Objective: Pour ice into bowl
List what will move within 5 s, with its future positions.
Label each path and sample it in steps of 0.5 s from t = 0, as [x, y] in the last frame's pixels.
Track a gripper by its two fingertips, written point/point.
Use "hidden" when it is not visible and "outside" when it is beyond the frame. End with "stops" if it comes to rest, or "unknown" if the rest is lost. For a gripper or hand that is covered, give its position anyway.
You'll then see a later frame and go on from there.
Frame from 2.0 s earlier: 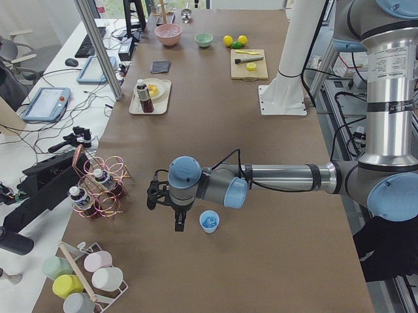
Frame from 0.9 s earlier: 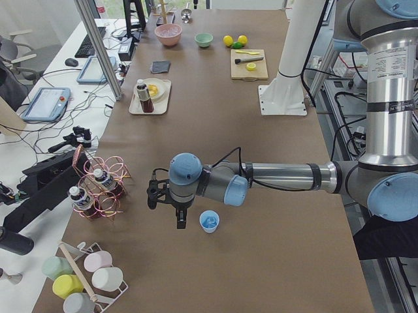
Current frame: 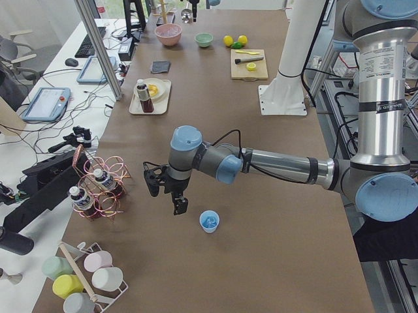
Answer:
robot's left gripper: [176, 213]/[168, 194] [181, 194]/[168, 181] [192, 187]/[176, 178] [203, 187]/[185, 184] [210, 199]/[191, 198] [218, 204]/[199, 205] [222, 205]/[204, 207] [225, 203]/[208, 206] [223, 202]/[205, 203] [222, 208]/[202, 210] [218, 216]/[198, 218]
robot's right gripper: [195, 23]/[195, 17] [196, 29]/[195, 23] [197, 33]/[195, 27] [199, 36]/[196, 30] [202, 37]/[199, 32] [203, 40]/[200, 35] [204, 41]/[202, 36] [205, 40]/[204, 38] [205, 39]/[205, 38] [205, 38]/[204, 38] [202, 36]/[202, 36]

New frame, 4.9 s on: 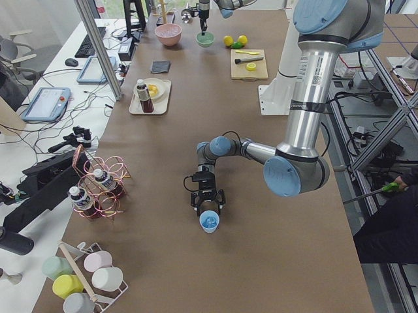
light blue cup: [209, 222] [209, 222] [209, 222] [209, 222] [206, 221] [202, 217] [190, 199] [186, 187] [184, 178] [182, 173] [181, 160]
green bowl: [205, 39] [199, 47] [192, 55] [186, 64] [189, 78] [192, 91] [195, 100] [198, 105] [199, 108] [196, 108] [195, 108]
ice cubes: [210, 222] [210, 222] [210, 222] [210, 222] [207, 221] [203, 218] [191, 200] [187, 188] [184, 179] [182, 174] [181, 161]
robot's left gripper: [219, 215]/[200, 217] [217, 218]/[198, 219] [218, 220]/[198, 221] [220, 224]/[201, 227] [217, 227]/[200, 229] [211, 224]/[196, 225] [199, 206]/[184, 206] [194, 190]/[179, 188] [192, 187]/[178, 185] [191, 184]/[177, 182] [189, 167]/[175, 166]
robot's right gripper: [203, 37]/[203, 37] [197, 35]/[197, 35] [190, 44]/[190, 43] [187, 60]/[187, 60] [191, 75]/[191, 75] [193, 85]/[193, 85] [197, 95]/[197, 94] [200, 104]/[200, 103] [199, 103]/[199, 102] [194, 101]/[194, 95] [186, 85]/[188, 77]

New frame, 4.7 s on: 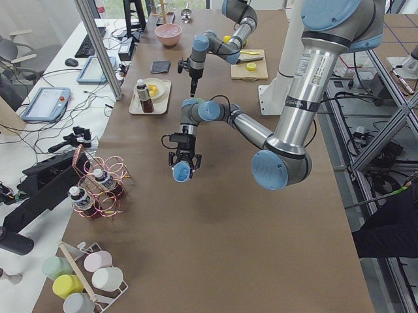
light blue cup: [182, 171] [181, 152] [182, 132] [187, 114] [187, 108] [188, 102] [192, 91] [193, 92] [192, 96] stops
ice cubes: [182, 172] [181, 152] [182, 133] [187, 115] [187, 109] [188, 103] [192, 93] [193, 94] [192, 98] [191, 102] [192, 105]
robot's left gripper: [190, 179]/[176, 177] [188, 159]/[175, 157] [189, 139]/[176, 137] [195, 121]/[183, 118] [194, 115]/[183, 111] [194, 107]/[184, 102] [199, 95]/[188, 91] [199, 96]/[189, 91] [197, 94]/[186, 90] [196, 100]/[185, 96] [197, 97]/[186, 93]
robot's right gripper: [192, 98]/[193, 91] [181, 73]/[182, 64] [180, 45]/[179, 38] [188, 26]/[187, 21] [196, 16]/[196, 11] [200, 13]/[200, 7] stops

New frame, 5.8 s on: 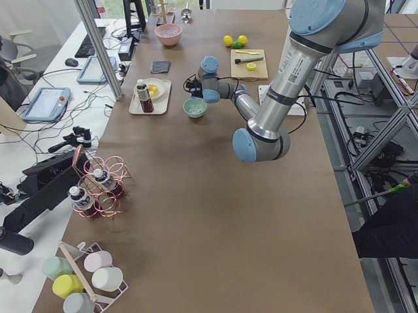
light blue cup: [196, 95] [195, 96] [194, 100] [192, 114] [189, 129] [186, 145] [186, 172] [186, 201] [185, 230] [187, 228] [188, 224]
robot's left gripper: [201, 93]/[190, 90] [199, 92]/[188, 90] [200, 101]/[189, 98] [197, 98]/[185, 95] [193, 115]/[179, 112] [195, 149]/[179, 148] [199, 191]/[183, 192] [197, 223]/[180, 224] [195, 239]/[179, 239] [197, 234]/[181, 234] [196, 230]/[180, 230]
robot's right gripper: [202, 11]/[203, 5] [202, 11]/[202, 5] [201, 11]/[201, 5] [200, 11]/[201, 5] [200, 11]/[200, 5] [195, 15]/[196, 9] [189, 32]/[191, 25] [189, 57]/[192, 49] [193, 79]/[196, 71] [193, 96]/[196, 86] [191, 103]/[193, 93]

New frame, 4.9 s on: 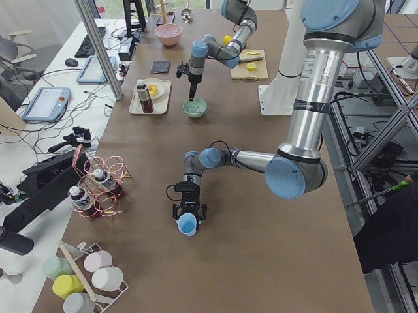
green bowl: [195, 108] [195, 108] [194, 108] [193, 107] [188, 85] [183, 63] [182, 45] [189, 34] [195, 22] [199, 20] [202, 21]
ice cubes: [195, 110] [195, 110] [194, 110] [193, 110] [188, 88] [183, 66] [182, 48] [189, 36] [195, 24] [199, 21] [202, 23]
robot's left gripper: [196, 231]/[180, 230] [198, 228]/[179, 228] [198, 220]/[178, 219] [197, 212]/[177, 211] [187, 194]/[169, 192] [169, 189]/[153, 183] [153, 192]/[142, 181] [131, 205]/[126, 187] [136, 210]/[134, 187] [154, 215]/[152, 190] [175, 223]/[174, 200]
robot's right gripper: [191, 101]/[193, 92] [191, 106]/[193, 97] [194, 107]/[195, 103] [193, 103]/[193, 102] [185, 91]/[185, 91] [179, 63]/[179, 63] [182, 40]/[182, 40] [189, 26]/[189, 26] [195, 18]/[195, 18] [198, 19]/[198, 19] [200, 21]/[200, 20]

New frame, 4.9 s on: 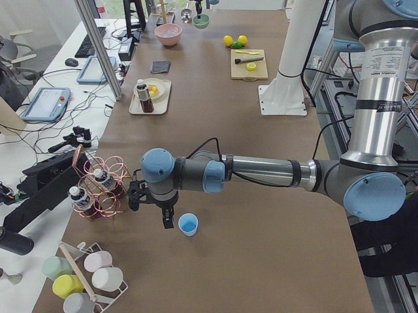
robot's left gripper: [170, 222]/[169, 198] [179, 220]/[180, 198] [183, 221]/[183, 199] [181, 221]/[182, 198] [180, 220]/[182, 197] stops
robot's right gripper: [199, 20]/[199, 20] [202, 21]/[202, 21] [205, 22]/[205, 22] [206, 23]/[205, 21] [205, 22]/[202, 18] [201, 15]/[200, 10] [199, 5]/outside [199, 3]/outside [199, 6]/[199, 0] stops

